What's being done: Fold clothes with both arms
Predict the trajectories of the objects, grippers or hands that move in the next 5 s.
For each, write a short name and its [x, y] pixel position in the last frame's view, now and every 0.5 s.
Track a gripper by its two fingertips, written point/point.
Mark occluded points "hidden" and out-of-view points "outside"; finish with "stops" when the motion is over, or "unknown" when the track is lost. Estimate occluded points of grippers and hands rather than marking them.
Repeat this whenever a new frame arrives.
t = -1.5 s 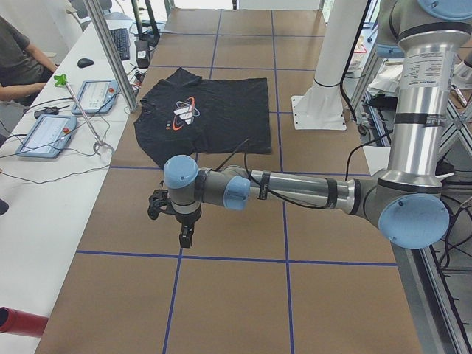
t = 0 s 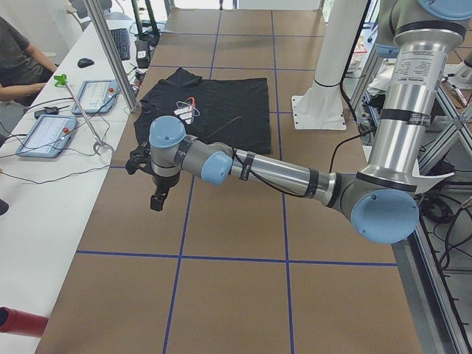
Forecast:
robot's left gripper: [161, 208]/[172, 186] [154, 193]/[168, 173] [144, 182]/[158, 164] [142, 179]/[155, 160] [143, 175]/[153, 156] stops
robot's right gripper: [224, 9]/[224, 3] [210, 22]/[208, 17] [199, 35]/[197, 30] [191, 45]/[190, 39] [187, 53]/[185, 47] [186, 60]/[182, 53] [183, 62]/[179, 55] [183, 67]/[179, 59] [183, 69]/[180, 63] stops

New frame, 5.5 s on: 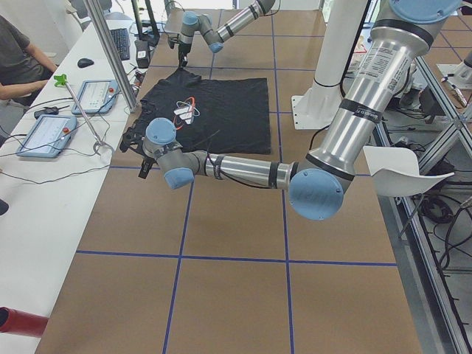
robot's left gripper: [144, 172]/[152, 152] [144, 172]/[152, 152] [144, 172]/[153, 153] [144, 173]/[153, 153] [145, 173]/[153, 154] [144, 173]/[153, 153] [146, 170]/[154, 151] [150, 161]/[157, 144] [157, 164]/[163, 148] [160, 169]/[165, 155] [160, 171]/[165, 159]
robot's right gripper: [182, 69]/[182, 67] [179, 67]/[179, 67] [174, 65]/[174, 65] [176, 80]/[176, 80] [173, 88]/[173, 88] [171, 91]/[171, 88] [165, 84]/[166, 77] [161, 74]/[163, 68] stops

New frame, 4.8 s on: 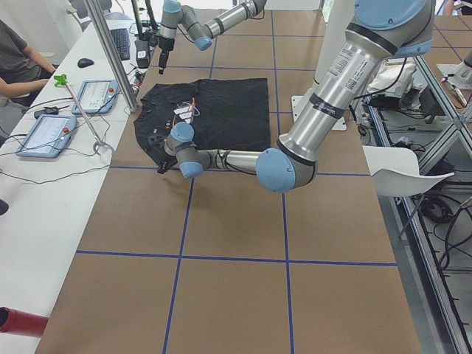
robot's left gripper: [160, 170]/[165, 158] [161, 171]/[165, 160] [162, 171]/[166, 162] [163, 171]/[166, 163] [164, 170]/[166, 164] [164, 169]/[166, 164] [165, 165]/[165, 165] [166, 155]/[166, 154] [166, 131]/[166, 131] [166, 114]/[166, 114] [165, 112]/[165, 112]

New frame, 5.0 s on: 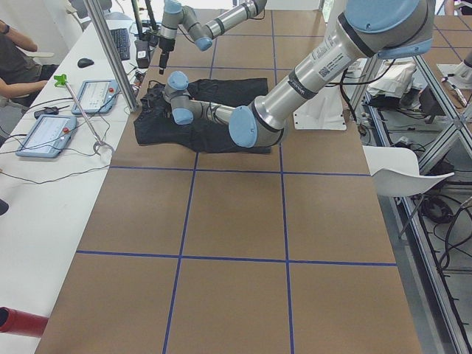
robot's left gripper: [165, 112]/[165, 111] [168, 108]/[168, 108] [167, 110]/[167, 101] [171, 108]/[170, 91] [192, 118]/[191, 100] [213, 131]/[210, 113] [221, 138]/[217, 119] stops
robot's right gripper: [162, 73]/[165, 67] [163, 73]/[166, 67] [163, 73]/[166, 67] [168, 72]/[171, 67] [189, 66]/[193, 61] [207, 58]/[211, 54] [232, 60]/[235, 56] [256, 73]/[257, 67] [265, 80]/[266, 74] stops

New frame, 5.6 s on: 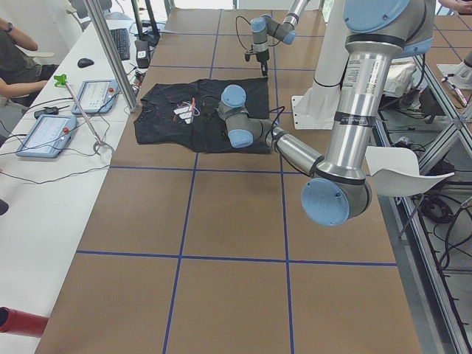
robot's left gripper: [223, 136]/[220, 118] [223, 136]/[220, 118] [235, 140]/[232, 122] [255, 147]/[252, 130] [267, 152]/[263, 136] [272, 154]/[269, 138] [272, 155]/[269, 140] [271, 153]/[269, 143] [271, 150]/[269, 142] [270, 144]/[270, 143] [270, 139]/[270, 139]
robot's right gripper: [267, 80]/[267, 79] [265, 75]/[265, 75] [264, 72]/[264, 72] [264, 71]/[264, 71] [263, 70]/[263, 70] [263, 69]/[263, 69] [263, 69]/[263, 69] [262, 67]/[262, 67] stops

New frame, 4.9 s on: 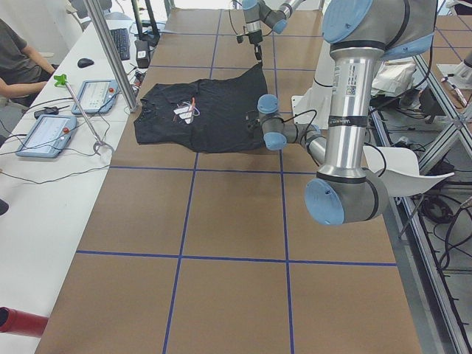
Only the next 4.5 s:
black printed t-shirt: [204, 114] [218, 111] [232, 109] [235, 108] [235, 108] [229, 108] [224, 108] [220, 107] [216, 107] [214, 106]
robot's left gripper: [270, 141]/[270, 140] [280, 130]/[280, 130] [296, 117]/[296, 117] [302, 115]/[302, 114] [298, 108]/[298, 108] [276, 104]/[276, 103] [254, 106]/[254, 106] [236, 108]/[236, 108] [224, 111]/[224, 111] [214, 119]/[214, 118]
robot's right gripper: [262, 65]/[262, 65] [272, 57]/[272, 57] [286, 46]/[286, 46] [288, 43]/[288, 43] [278, 41]/[278, 41] [261, 40]/[261, 40] [243, 36]/[243, 36] [229, 38]/[229, 38] [216, 43]/[216, 43] [209, 48]/[209, 48]

